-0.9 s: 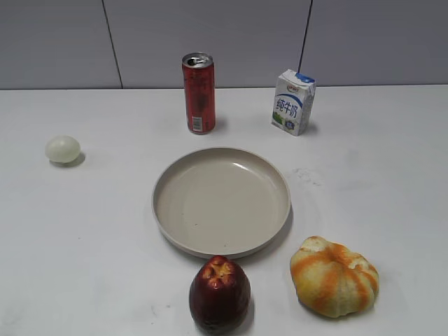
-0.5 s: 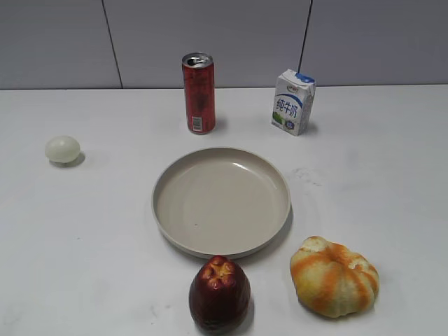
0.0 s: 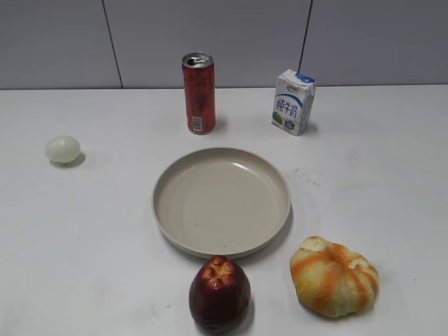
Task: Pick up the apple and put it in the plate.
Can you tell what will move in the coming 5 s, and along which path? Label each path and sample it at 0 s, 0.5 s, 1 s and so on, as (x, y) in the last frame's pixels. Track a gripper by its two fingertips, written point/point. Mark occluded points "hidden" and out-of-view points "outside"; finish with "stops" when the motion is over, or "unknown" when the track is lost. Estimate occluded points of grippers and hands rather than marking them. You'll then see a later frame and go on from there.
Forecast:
dark red apple: (220, 294) (220, 294) (220, 294) (215, 287) (198, 263) (181, 238) (193, 216) (209, 195) (220, 180) stops
robot's right gripper: outside (354, 210)/(390, 192) (222, 293)/(255, 255) (210, 303)/(237, 261) (208, 308)/(234, 271) (166, 262)/(199, 229) (191, 152)/(222, 136) (199, 172)/(228, 157) (204, 184)/(238, 165) (178, 101)/(217, 87) (287, 38)/(323, 36)

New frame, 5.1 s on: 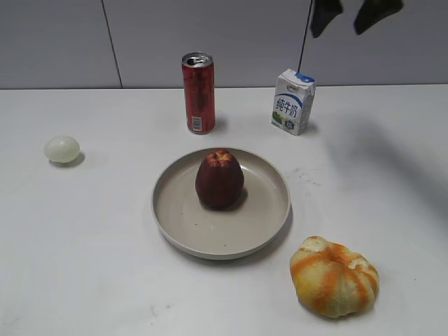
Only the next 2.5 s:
robot's right gripper: (310, 26)/(347, 25) (385, 29)/(429, 29) outside outside outside outside

